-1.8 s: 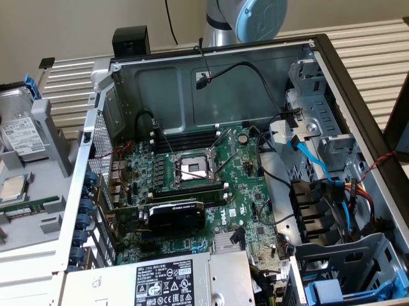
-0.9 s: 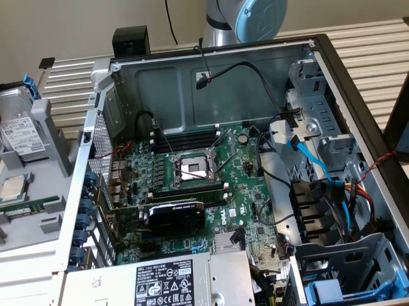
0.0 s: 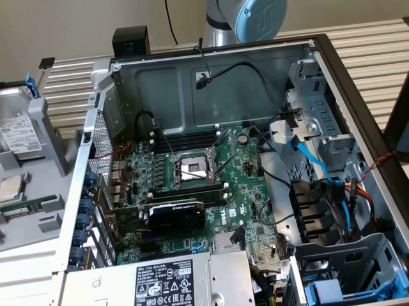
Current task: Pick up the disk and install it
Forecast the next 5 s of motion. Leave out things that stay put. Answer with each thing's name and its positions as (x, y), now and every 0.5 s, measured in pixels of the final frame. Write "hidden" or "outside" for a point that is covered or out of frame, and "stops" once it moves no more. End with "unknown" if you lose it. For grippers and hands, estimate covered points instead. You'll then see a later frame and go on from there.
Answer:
hard disk in blue caddy: (15, 120) (14, 120) (14, 119) (13, 118) (12, 117) (12, 116) (11, 113) (10, 110) (9, 106) (8, 103) (7, 101)

